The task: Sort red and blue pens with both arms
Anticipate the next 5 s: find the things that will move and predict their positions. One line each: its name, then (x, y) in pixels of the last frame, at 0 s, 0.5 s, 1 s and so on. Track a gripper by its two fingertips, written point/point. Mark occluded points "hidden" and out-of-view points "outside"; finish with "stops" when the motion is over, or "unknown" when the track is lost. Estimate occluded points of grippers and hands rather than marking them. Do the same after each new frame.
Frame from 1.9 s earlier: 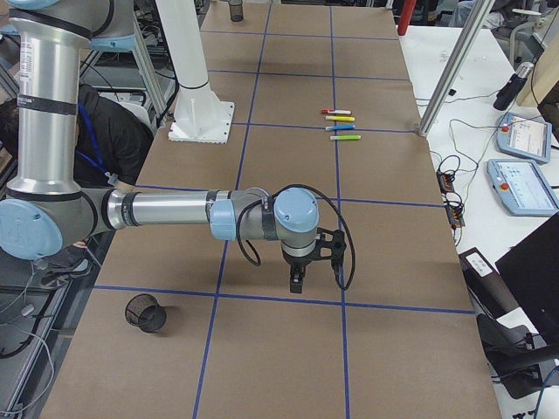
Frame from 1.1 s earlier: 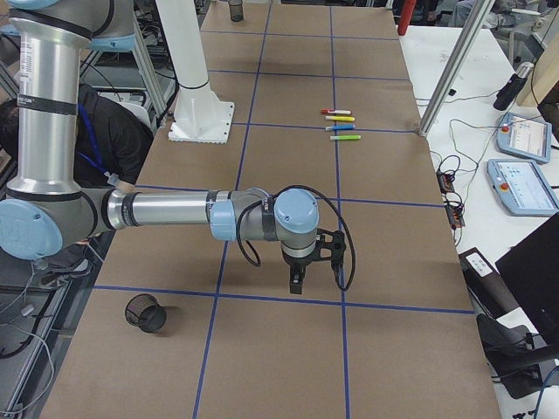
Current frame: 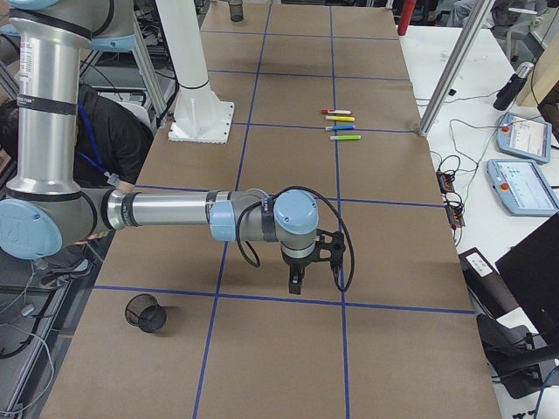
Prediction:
robot's left gripper: outside outside outside/(321, 2) (334, 19)/(328, 28) (332, 46)/(327, 56) (334, 84)/(332, 94) (332, 99)/(332, 109) (329, 105)/(329, 113) (328, 108)/(328, 115) stops
robot's right gripper: (301, 255)/(297, 287) (300, 256)/(297, 288) (314, 242)/(314, 272) (317, 236)/(319, 266) (316, 228)/(316, 257) (316, 219)/(318, 248) stops

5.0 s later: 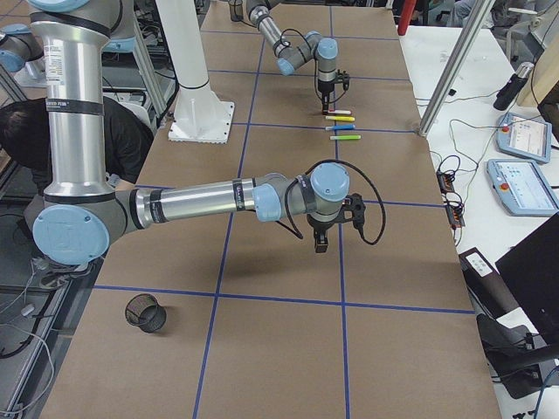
red and white pen: (336, 112) (342, 96) (348, 79) (355, 63) (362, 46) (368, 31) stops
robot's left gripper: (327, 111)/(327, 116) (329, 107)/(329, 110) (338, 79)/(338, 81) (349, 54)/(349, 56) (356, 41)/(356, 43) (356, 32)/(356, 33) stops
robot's right gripper: (316, 218)/(318, 246) (316, 217)/(319, 245) (328, 200)/(333, 228) (341, 170)/(346, 194) (336, 151)/(340, 174) (334, 127)/(338, 147) (329, 117)/(332, 134) (325, 112)/(330, 127) (326, 113)/(330, 126) (327, 119)/(331, 130) (328, 123)/(331, 132)

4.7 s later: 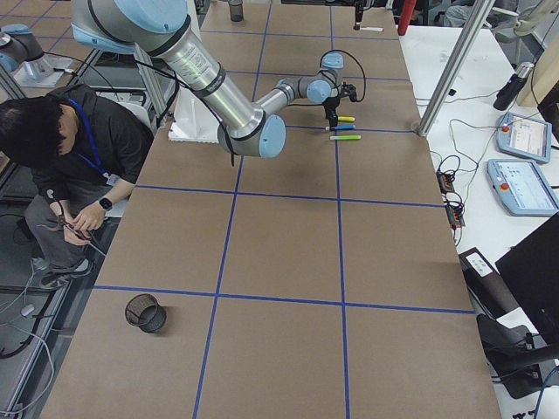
red and white pen: (369, 29) (369, 29) (369, 29) (368, 29) (368, 28) (367, 27) (365, 16) hidden hidden hidden hidden
blue pen: (340, 127) (340, 127) (340, 127) (341, 125) (342, 121) (344, 118) (352, 122) (345, 157) (334, 201) (323, 244) (302, 270)
robot's left gripper: (357, 30)/(357, 32) (357, 30)/(357, 32) (357, 30)/(357, 32) (357, 30)/(357, 32) (357, 30)/(357, 32) (356, 29)/(356, 30) (354, 20)/(354, 21) (344, 3)/(344, 5) outside outside outside
robot's right gripper: (328, 120)/(332, 131) (329, 124)/(332, 132) (330, 125)/(332, 131) (330, 127)/(332, 132) (330, 128)/(331, 131) (333, 118)/(334, 121) (339, 117)/(339, 120) (343, 148)/(343, 151) (321, 190)/(321, 193) (309, 245)/(311, 249) (287, 272)/(290, 276)

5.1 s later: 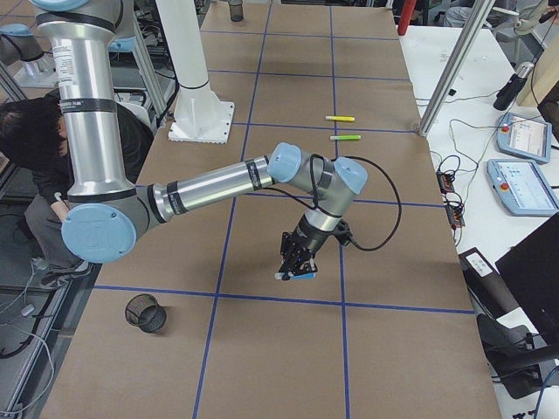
blue pen: (295, 276) (253, 296) (235, 298) (230, 291) (229, 288) (230, 288) (231, 287) (231, 287) (231, 286) (219, 288) (204, 290)
robot's right gripper: (277, 278)/(280, 282) (235, 298)/(236, 304) (212, 289)/(211, 295) (214, 282)/(213, 288) (217, 281)/(215, 287) (217, 280)/(216, 286) (217, 280)/(216, 286) (217, 280)/(216, 286) (218, 279)/(217, 285) (217, 279)/(215, 285) (193, 280)/(190, 286)

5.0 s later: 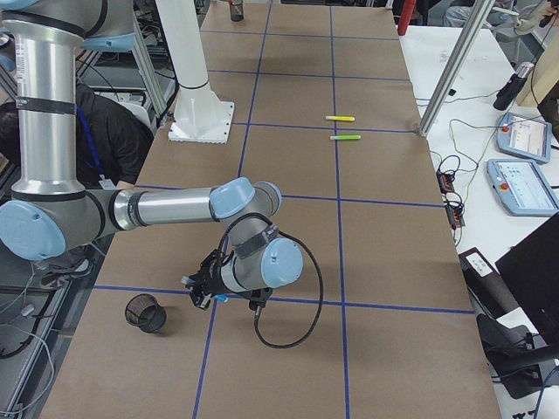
blue pen: (204, 290) (174, 292) (145, 295) (138, 298) (136, 302) (134, 306) (132, 308) (128, 309) hidden hidden (147, 310)
robot's right gripper: (193, 280)/(190, 286) (162, 280)/(159, 286) (134, 284)/(131, 290) (126, 291)/(121, 296) (126, 292)/(121, 297) (126, 292)/(121, 296) (124, 292)/(119, 297) (120, 293)/(115, 297) (126, 291)/(112, 301) (163, 308)/(140, 338) (242, 316)/(229, 352)

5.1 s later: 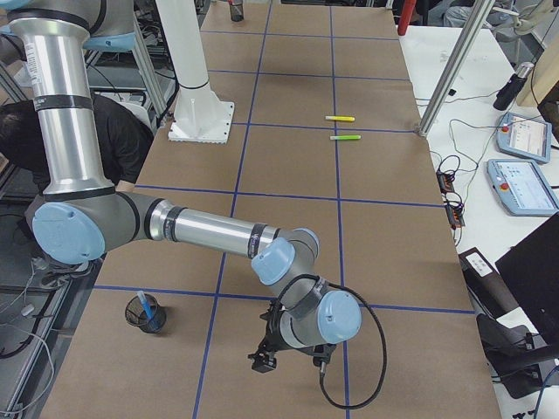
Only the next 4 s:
robot's right gripper: (261, 319)/(251, 356) (316, 307)/(311, 342) (337, 285)/(338, 319) (347, 262)/(346, 294) (348, 245)/(347, 276) (337, 241)/(335, 271) (317, 260)/(313, 290) (307, 268)/(302, 299) (307, 267)/(302, 298)

